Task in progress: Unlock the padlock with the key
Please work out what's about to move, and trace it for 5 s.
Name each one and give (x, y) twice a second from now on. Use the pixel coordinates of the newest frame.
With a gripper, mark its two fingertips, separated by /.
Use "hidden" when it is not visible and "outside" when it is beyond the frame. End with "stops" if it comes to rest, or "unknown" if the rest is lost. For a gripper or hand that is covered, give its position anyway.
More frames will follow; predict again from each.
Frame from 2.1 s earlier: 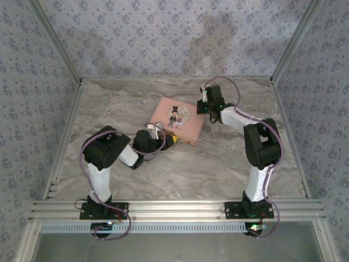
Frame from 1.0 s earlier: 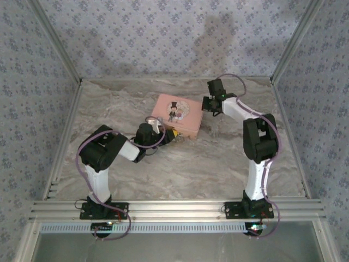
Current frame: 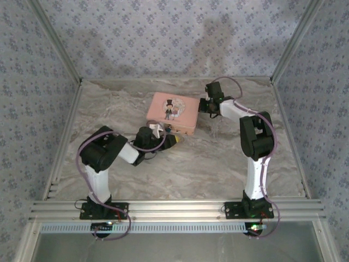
robot's left gripper: (174, 140)/(178, 139) (162, 136)/(170, 134) (167, 130)/(175, 130) (173, 129)/(179, 130) (173, 130)/(178, 131) (173, 130)/(179, 130) (174, 130)/(178, 130) (174, 131)/(176, 130) (173, 130)/(175, 130) (175, 128)/(179, 127) (176, 128)/(179, 128)

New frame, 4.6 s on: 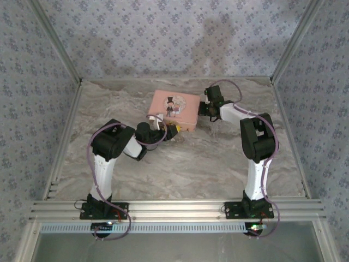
pink tin box: (174, 110) (174, 110) (174, 110) (174, 110) (174, 109) (174, 108) (176, 105) stops
small blue padlock: (171, 124) (171, 125) (171, 125) hidden hidden hidden (179, 122) stops
robot's left gripper: (175, 128)/(179, 127) (176, 129)/(180, 128) (176, 128)/(178, 127) (175, 126)/(177, 125) (174, 125)/(175, 124) (175, 123)/(175, 123) (176, 120)/(177, 119) stops
robot's right gripper: (203, 110)/(203, 110) (203, 110)/(203, 110) (203, 110)/(203, 110) (203, 110)/(203, 110) (203, 111)/(203, 111) (210, 112)/(210, 112) (208, 119)/(208, 119) (194, 126)/(194, 126) (185, 130)/(185, 130) (183, 128)/(183, 128) (183, 128)/(183, 128)

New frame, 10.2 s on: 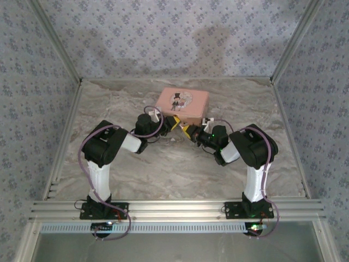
pink tin box: (182, 106) (182, 107) (182, 107) (181, 106) (180, 105) (178, 104) (180, 104) (185, 108) (187, 110) stops
robot's right gripper: (184, 128)/(184, 128) (184, 126)/(184, 127) (183, 126)/(183, 126) (183, 126)/(183, 126) (182, 123)/(182, 123) (180, 122)/(180, 122) (181, 121)/(181, 122) (190, 134)/(192, 138) (185, 133)/(192, 133) (183, 131)/(191, 129) (181, 130)/(189, 126)

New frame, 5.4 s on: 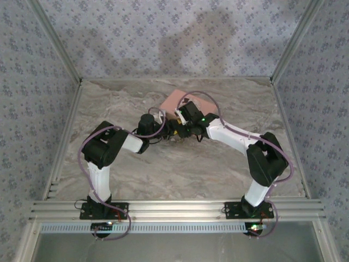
robot's right gripper: (181, 130)/(188, 127) (183, 133)/(190, 129) (181, 131)/(189, 127) (179, 129)/(186, 124) (182, 127)/(184, 126) (180, 135)/(184, 132) (180, 143)/(187, 140) (177, 135)/(185, 132) (179, 133)/(185, 131) stops

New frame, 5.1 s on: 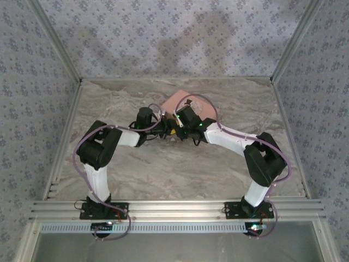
pink tin box: (190, 113) (190, 112) (190, 112) (190, 111) (190, 111) (191, 111) (191, 111) (191, 110) (190, 115) (188, 119) (187, 120)
robot's left gripper: (181, 127)/(181, 126) (178, 131)/(179, 131) (176, 136)/(178, 134) (171, 136)/(175, 132) (161, 115)/(165, 111) (159, 113)/(164, 109) (159, 113)/(164, 109) (158, 113)/(164, 109) (157, 113)/(162, 110) (158, 116)/(163, 113) (161, 117)/(166, 114)
robot's right gripper: (180, 130)/(183, 129) (179, 134)/(180, 133) (177, 136)/(183, 134) (189, 134)/(197, 133) (182, 134)/(191, 132) (180, 134)/(188, 132) (180, 134)/(186, 133) (183, 134)/(184, 134) (186, 141)/(186, 141) (186, 146)/(186, 145) (183, 143)/(184, 142)

